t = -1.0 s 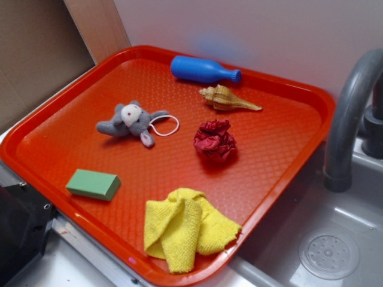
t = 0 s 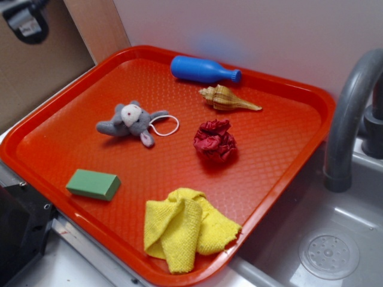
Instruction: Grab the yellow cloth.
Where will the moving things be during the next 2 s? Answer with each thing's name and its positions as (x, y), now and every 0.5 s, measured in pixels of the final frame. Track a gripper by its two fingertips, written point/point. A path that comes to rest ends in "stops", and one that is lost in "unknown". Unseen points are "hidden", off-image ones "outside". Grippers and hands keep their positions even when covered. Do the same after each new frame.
yellow cloth: (187, 228) (187, 228) (187, 228) (192, 230) (185, 212)
black robot gripper: outside (124, 145)/(167, 97) (124, 196)/(184, 158) (162, 241)/(210, 205) (165, 225)/(187, 193)

